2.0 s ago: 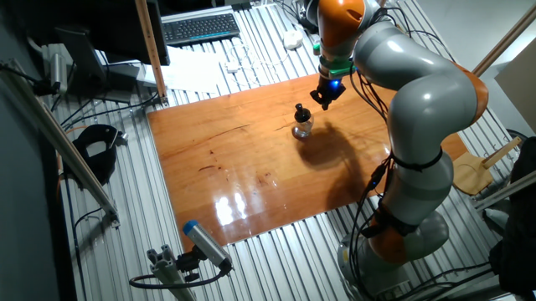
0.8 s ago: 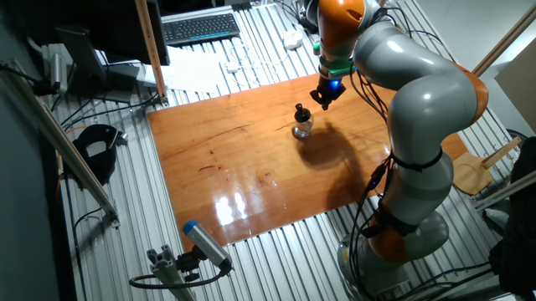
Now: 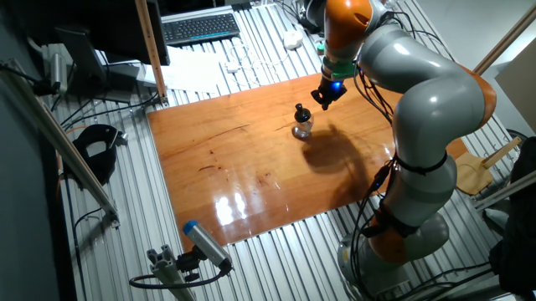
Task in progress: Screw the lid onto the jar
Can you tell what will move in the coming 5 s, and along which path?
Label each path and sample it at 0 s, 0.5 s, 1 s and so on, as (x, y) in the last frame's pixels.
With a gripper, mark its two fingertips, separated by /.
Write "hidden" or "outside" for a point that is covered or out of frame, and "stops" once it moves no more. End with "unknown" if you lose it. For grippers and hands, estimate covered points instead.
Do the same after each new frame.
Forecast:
gripper: (324, 107)/(324, 107) (324, 107)/(324, 107) (323, 107)/(323, 107) (324, 107)/(324, 107) (310, 103)/(316, 102) (291, 101)/(307, 101) (288, 101)/(306, 101) (289, 102)/(307, 101) (290, 103)/(305, 102) (293, 105)/(305, 104) (294, 105)/(304, 104)

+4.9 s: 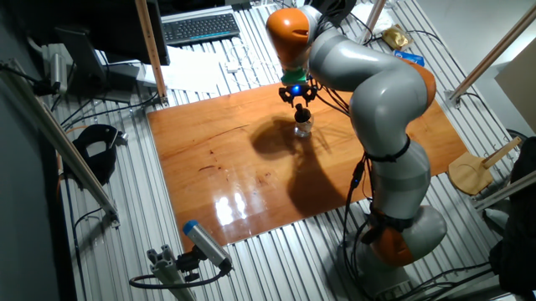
gripper: (293, 105)/(305, 104) (296, 105)/(303, 104) (298, 105)/(305, 104) (299, 104)/(306, 104) (301, 104)/(307, 103) (302, 104)/(309, 104) (304, 105)/(310, 104) stops

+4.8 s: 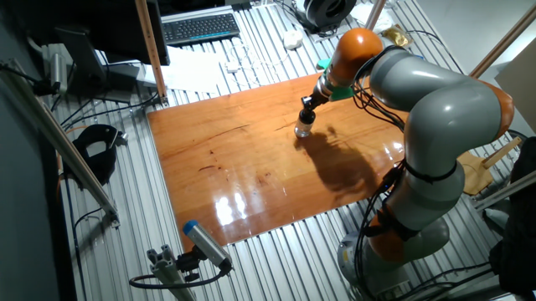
gripper: (305, 108)/(311, 107) (305, 109)/(311, 107) (305, 109)/(311, 107) (304, 109)/(311, 108) (303, 109)/(313, 107) (301, 108)/(313, 106) (298, 106)/(315, 103) (295, 107)/(316, 102) stops

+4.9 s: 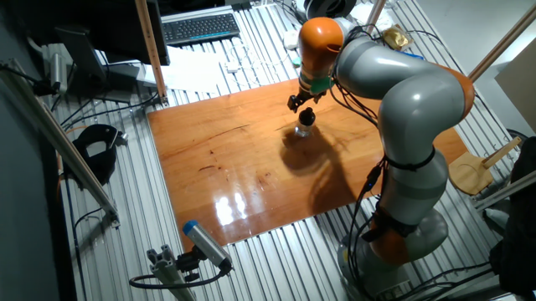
gripper: (294, 110)/(314, 102) (295, 111)/(312, 99) (296, 111)/(311, 98) (296, 112)/(311, 98) (299, 115)/(314, 102) (299, 118)/(314, 105) (299, 120)/(314, 106) (299, 121)/(314, 108) (300, 122)/(314, 109) stops

